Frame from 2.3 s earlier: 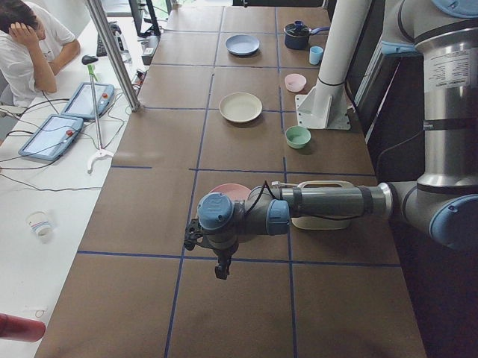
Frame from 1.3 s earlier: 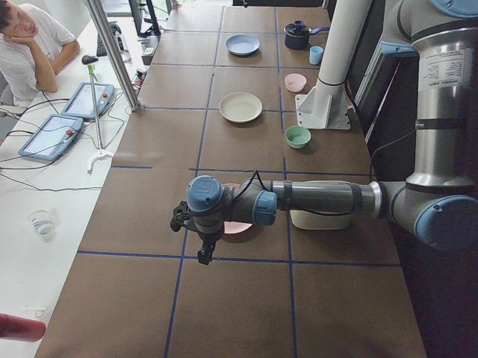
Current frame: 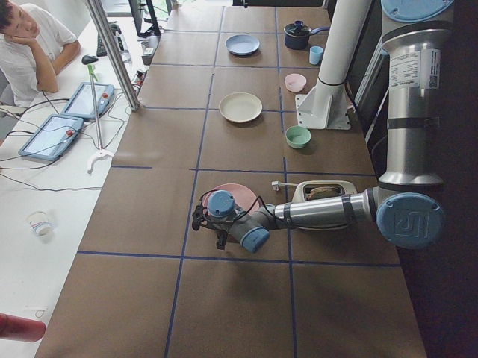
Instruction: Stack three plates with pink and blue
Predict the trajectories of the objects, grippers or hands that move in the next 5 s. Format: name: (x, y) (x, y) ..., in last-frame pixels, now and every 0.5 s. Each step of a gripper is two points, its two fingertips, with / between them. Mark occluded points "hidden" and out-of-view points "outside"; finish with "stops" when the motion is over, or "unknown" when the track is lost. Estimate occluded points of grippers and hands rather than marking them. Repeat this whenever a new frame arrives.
pink plate: (230, 208) (230, 202) (230, 195) (226, 151) (227, 118) (239, 108) stops
robot's left gripper: (222, 245)/(226, 224) (225, 237)/(226, 231) (226, 219)/(226, 218) (213, 171)/(214, 170) (222, 137)/(222, 136) (238, 123)/(238, 122) (243, 120)/(243, 119) (243, 120)/(243, 118) (236, 131)/(236, 117) (216, 163)/(222, 147) (220, 226)/(229, 204)

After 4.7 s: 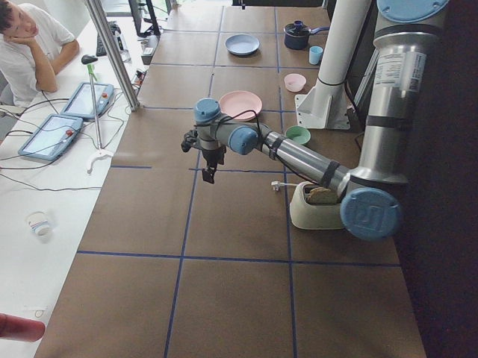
blue plate: (242, 45) (242, 45) (242, 45) (242, 45) (242, 45) (235, 48) (231, 55) (235, 72) (238, 88) (241, 100) (241, 102)
robot's left gripper: (213, 182)/(221, 165) (227, 242)/(236, 218) (233, 252)/(241, 227) (233, 252)/(241, 227) (234, 253)/(242, 227) (235, 253)/(243, 227) (237, 256)/(244, 230) (241, 259)/(246, 232) stops
robot's right gripper: (242, 14)/(240, 9) (241, 19)/(239, 14) (242, 35)/(242, 31) (242, 42)/(243, 38) (242, 42)/(242, 42) (239, 43)/(239, 43) (227, 45)/(227, 45) (228, 62)/(228, 62) (239, 84)/(239, 83) (244, 89)/(244, 89) (234, 82)/(237, 77)

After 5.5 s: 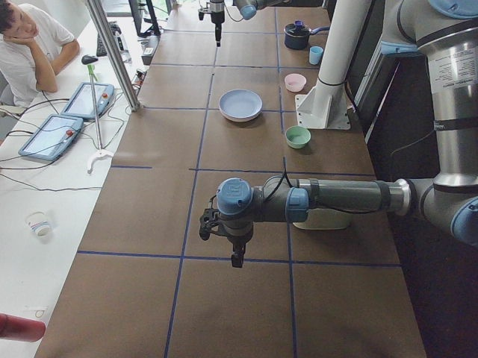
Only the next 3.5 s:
robot's right gripper: (218, 49)/(219, 43) (225, 20)/(222, 13) (241, 11)/(239, 5) (245, 11)/(243, 6) stops

